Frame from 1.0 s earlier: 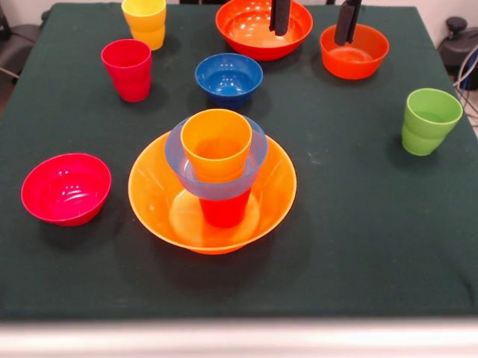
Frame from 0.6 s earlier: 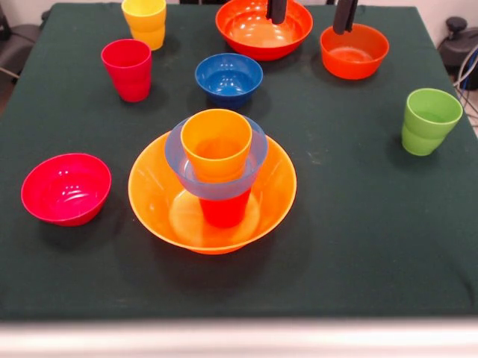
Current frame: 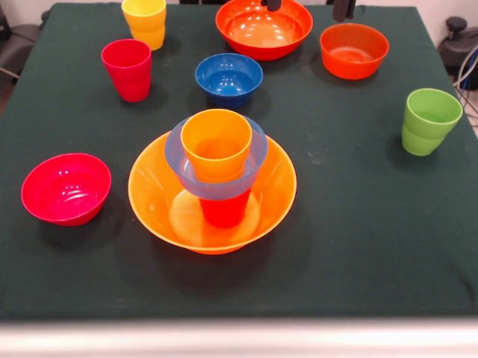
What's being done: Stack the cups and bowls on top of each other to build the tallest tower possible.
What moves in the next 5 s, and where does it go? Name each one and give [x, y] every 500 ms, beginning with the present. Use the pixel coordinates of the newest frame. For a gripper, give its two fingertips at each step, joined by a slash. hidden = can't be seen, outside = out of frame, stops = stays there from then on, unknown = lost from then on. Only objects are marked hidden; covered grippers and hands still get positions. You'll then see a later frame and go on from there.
gripper: [336, 17]/[284, 9] [336, 32]/[284, 25] [332, 37]/[280, 29] [303, 72]/[256, 63] [285, 101]/[242, 91] [277, 107]/[238, 97] [273, 101]/[234, 89] [272, 93]/[234, 81] [272, 85]/[235, 72] [281, 76]/[244, 63] [275, 69]/[239, 54]

